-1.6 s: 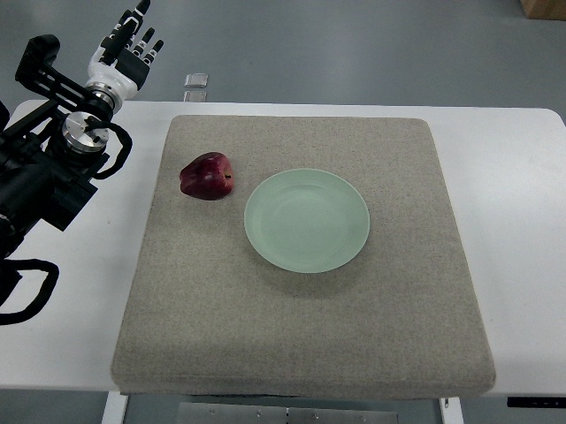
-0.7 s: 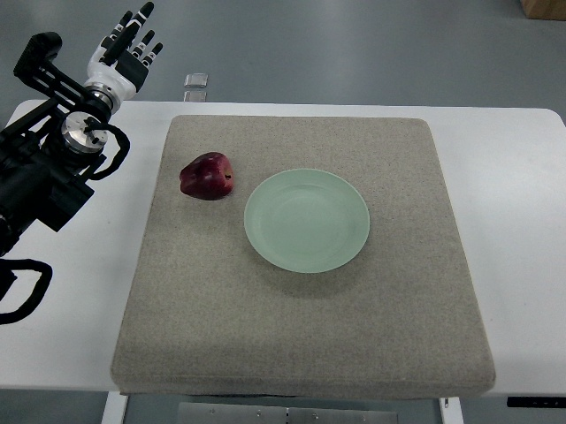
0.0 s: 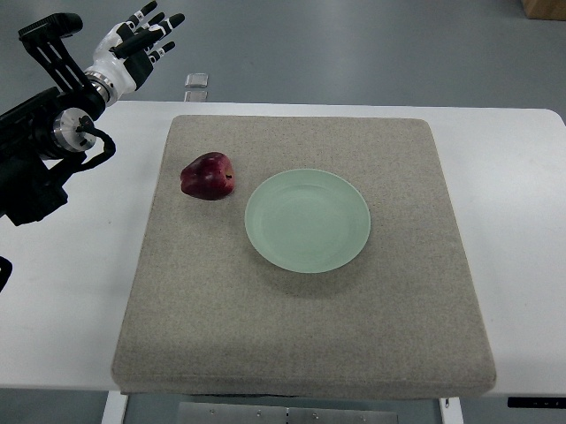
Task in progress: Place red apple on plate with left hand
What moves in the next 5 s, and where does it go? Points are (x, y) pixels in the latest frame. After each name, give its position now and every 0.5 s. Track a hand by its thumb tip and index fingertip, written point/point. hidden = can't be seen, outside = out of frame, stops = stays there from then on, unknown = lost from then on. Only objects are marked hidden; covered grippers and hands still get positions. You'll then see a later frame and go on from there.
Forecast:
red apple: (207, 176) (207, 176) (207, 176) (207, 176) (207, 176) (207, 176) (208, 176) (209, 176) (212, 173) (223, 158) (261, 158)
black and white robot hand: (182, 17)/(155, 4) (199, 57)/(188, 15) (212, 105)/(219, 41) (207, 171)/(239, 110) (202, 186)/(238, 129) (204, 197)/(240, 142) (203, 199)/(240, 144) (207, 199)/(240, 152) (213, 195)/(235, 156) (224, 180)/(245, 140) (262, 182)/(285, 140)

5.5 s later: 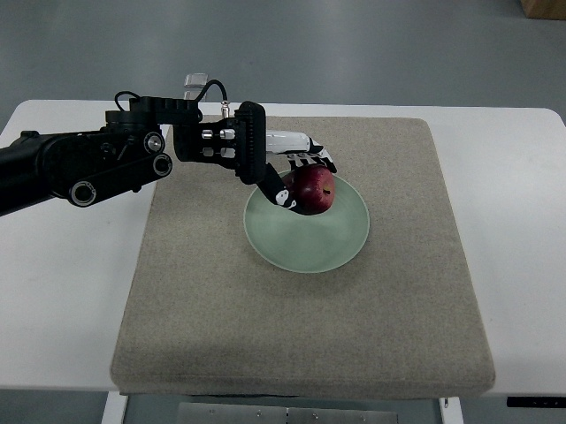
red apple: (310, 189) (314, 207) stops
black and white robot hand: (307, 213)/(335, 171) (314, 231)/(340, 190) (307, 232)/(340, 190) (293, 227)/(338, 171) (277, 206)/(315, 148) (252, 166)/(275, 107) (248, 93)/(236, 38) (225, 37)/(196, 6) (212, 25)/(184, 19) (208, 35)/(187, 31) (205, 36)/(184, 32)

